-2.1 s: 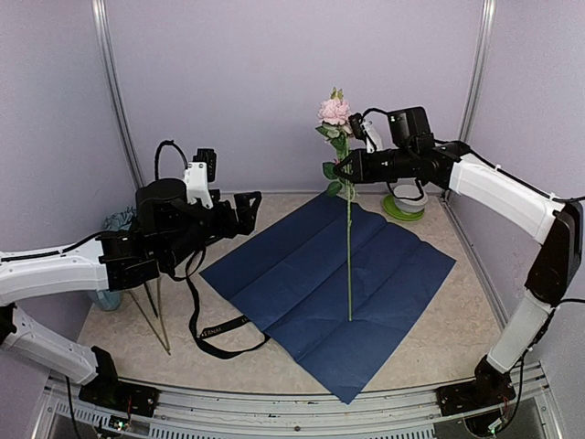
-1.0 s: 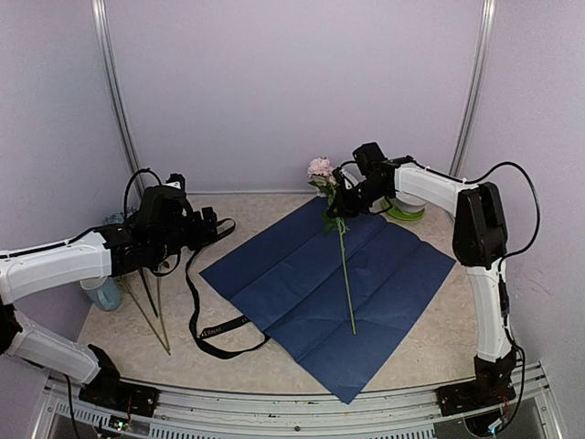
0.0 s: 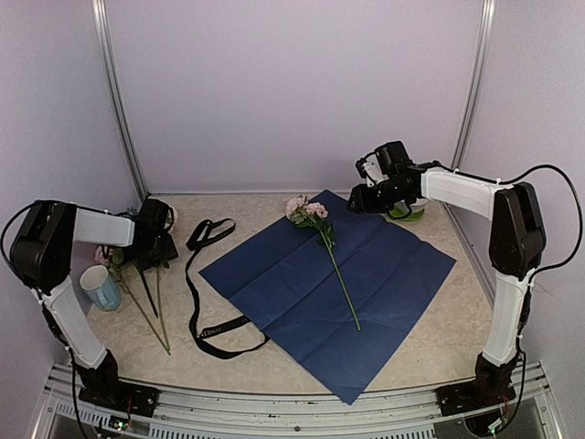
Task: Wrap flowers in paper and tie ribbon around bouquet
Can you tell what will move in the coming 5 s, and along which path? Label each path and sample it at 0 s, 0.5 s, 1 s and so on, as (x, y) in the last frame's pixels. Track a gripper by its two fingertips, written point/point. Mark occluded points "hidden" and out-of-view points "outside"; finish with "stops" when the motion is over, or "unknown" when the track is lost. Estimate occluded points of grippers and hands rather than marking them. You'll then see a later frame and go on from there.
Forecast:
peach rose stem: (161, 249) (162, 244) (170, 210) (190, 155) (244, 115) (307, 129) (325, 136) (332, 209) (347, 232) (347, 237) (347, 237)
black ribbon: (212, 297) (212, 297) (215, 296) (224, 298) stops
robot's left gripper: (151, 261)/(170, 253) (157, 260)/(166, 256) (170, 221)/(171, 221) (196, 158)/(197, 158) (228, 124)/(230, 124) (304, 178)/(305, 179) (272, 179)/(306, 185) (176, 223)/(213, 212) (145, 262)/(172, 248) (132, 275)/(156, 260) (137, 275)/(145, 270)
robot's right gripper: (348, 207)/(361, 207) (347, 216)/(360, 215) (347, 208)/(359, 207) (307, 173)/(316, 165) (305, 173)/(313, 163) (298, 156)/(300, 145) (311, 132)/(311, 132) (333, 218)/(334, 218) (328, 221)/(340, 218) (329, 210)/(340, 207) (327, 212)/(338, 209)

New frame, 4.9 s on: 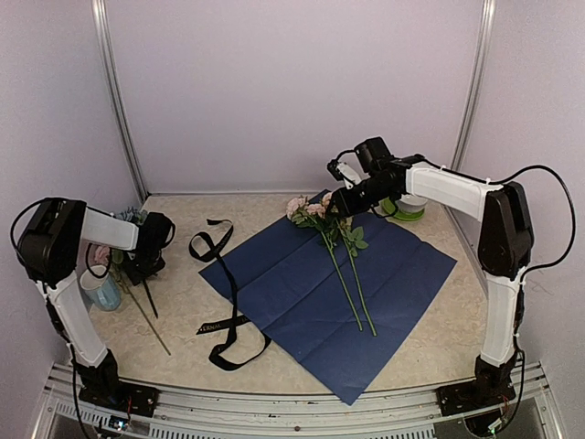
blue flower bunch: (128, 240) (133, 237) (190, 128) (300, 101) (309, 132) (315, 166) (321, 199) (321, 205) (322, 209) (325, 214) (319, 235)
pink rose stem B: (120, 277) (121, 282) (121, 282) (121, 282) (121, 282) (121, 282) (121, 282) (121, 282) (129, 278) (149, 270) (149, 252)
robot's left gripper: (133, 278)/(148, 268) (146, 264)/(147, 263) (199, 182)/(200, 182) (301, 182)/(302, 182) (308, 182)/(316, 184) (202, 231)/(239, 218) (150, 299)/(178, 277) (137, 321)/(162, 297) (142, 319)/(155, 305) (173, 307)/(174, 306) (167, 305)/(168, 305)
robot's right gripper: (327, 213)/(338, 209) (328, 209)/(339, 205) (310, 189)/(320, 183) (291, 161)/(295, 151) (294, 153)/(294, 153) (329, 180)/(329, 180) (335, 229)/(341, 226) (338, 232)/(345, 229) (338, 225)/(346, 222) (343, 210)/(351, 207) (332, 222)/(342, 219)

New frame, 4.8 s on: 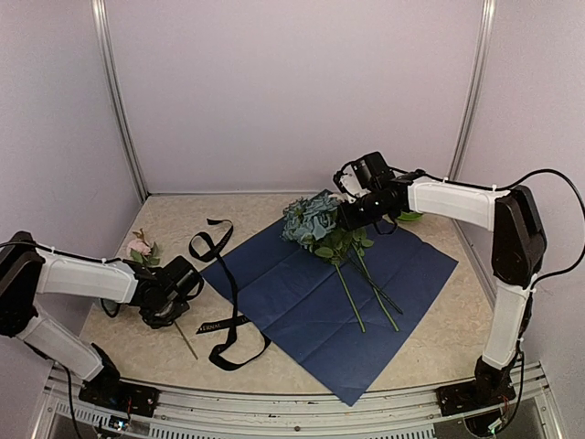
blue flower bunch: (323, 231) (309, 243) stops
pink rose stem B: (151, 273) (144, 206) (264, 127) (301, 107) (317, 103) (312, 137) (307, 172) (301, 208) (303, 202) (322, 215) (328, 225)
robot's left gripper: (169, 311)/(170, 310) (165, 256)/(166, 256) (263, 217)/(264, 217) (294, 209)/(294, 209) (272, 227)/(311, 232) (233, 270)/(274, 268) (215, 282)/(255, 277) (224, 311)/(272, 311) (225, 302)/(277, 305) (243, 252)/(283, 254) (251, 287)/(284, 293)
robot's right gripper: (337, 222)/(347, 219) (321, 203)/(331, 200) (291, 183)/(295, 172) (287, 184)/(282, 175) (296, 176)/(296, 176) (328, 252)/(329, 252) (329, 240)/(345, 234) (335, 265)/(352, 257) (344, 265)/(345, 265) (365, 251)/(365, 251) (359, 279)/(375, 275)

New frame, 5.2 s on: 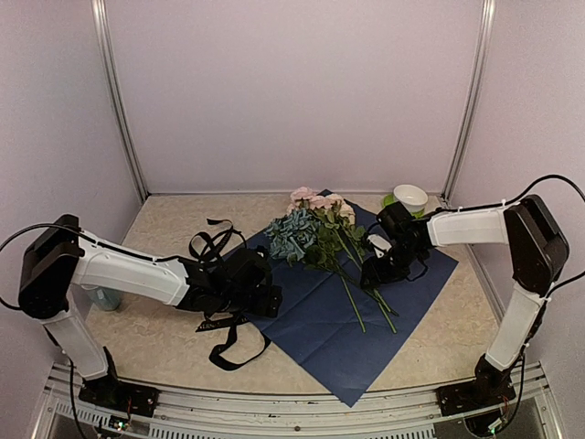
robot's left gripper: (249, 294)/(281, 300) (252, 304)/(281, 311) (253, 304)/(283, 310) (259, 289)/(289, 298) (252, 254)/(277, 259) (266, 247)/(289, 252) (253, 235)/(284, 242) (299, 331)/(307, 373) (286, 341)/(285, 363) (292, 339)/(292, 355) (312, 333)/(313, 349)
robot's right gripper: (361, 286)/(378, 281) (349, 302)/(362, 298) (334, 302)/(347, 302) (355, 282)/(370, 281) (370, 294)/(375, 294) (356, 316)/(360, 315) (358, 315)/(365, 313) (361, 320)/(369, 317) (354, 318)/(362, 316) (356, 318)/(365, 315) (358, 311)/(370, 308)

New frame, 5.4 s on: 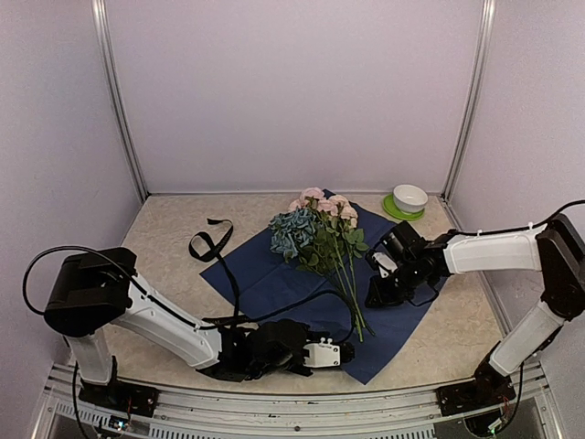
blue flower bunch: (305, 242) (303, 242) (301, 242) (299, 236) (299, 233) stops
blue wrapping paper: (332, 284) (332, 283) (331, 278) (328, 269) (327, 266) stops
robot's left gripper: (327, 334)/(328, 342) (328, 348)/(328, 348) (324, 340)/(324, 340) (310, 326)/(310, 326) (309, 325)/(309, 325) (308, 325)/(308, 325) (306, 323)/(308, 326) (292, 307)/(298, 319) (325, 300)/(327, 308) (309, 301)/(314, 307) (297, 318)/(301, 324)
robot's right gripper: (366, 304)/(371, 304) (355, 322)/(356, 321) (348, 326)/(351, 325) (341, 295)/(357, 280) (345, 325)/(355, 311) (344, 328)/(355, 315) (349, 320)/(349, 320) (350, 305)/(350, 305) (343, 303)/(343, 303) (341, 306)/(341, 306) (342, 308)/(347, 306)

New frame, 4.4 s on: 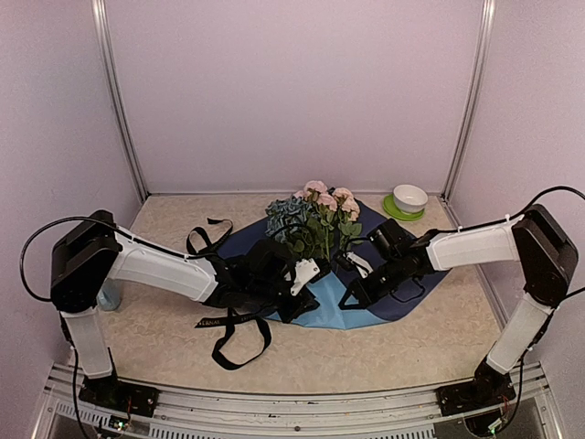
robot's left gripper: (314, 301)/(318, 307) (297, 318)/(302, 324) (297, 319)/(302, 324) (297, 319)/(302, 324) (294, 320)/(299, 325) (287, 321)/(292, 326) (286, 321)/(290, 327) (286, 321)/(290, 327) (284, 321)/(288, 327) (271, 324)/(276, 329) (253, 312)/(259, 317)
robot's right gripper: (341, 305)/(341, 305) (342, 307)/(344, 306) (365, 291)/(378, 287) (328, 301)/(328, 301) (340, 323)/(340, 323) (370, 318)/(370, 318) (397, 309)/(397, 309) (361, 302)/(361, 302) (380, 314)/(380, 314) stops

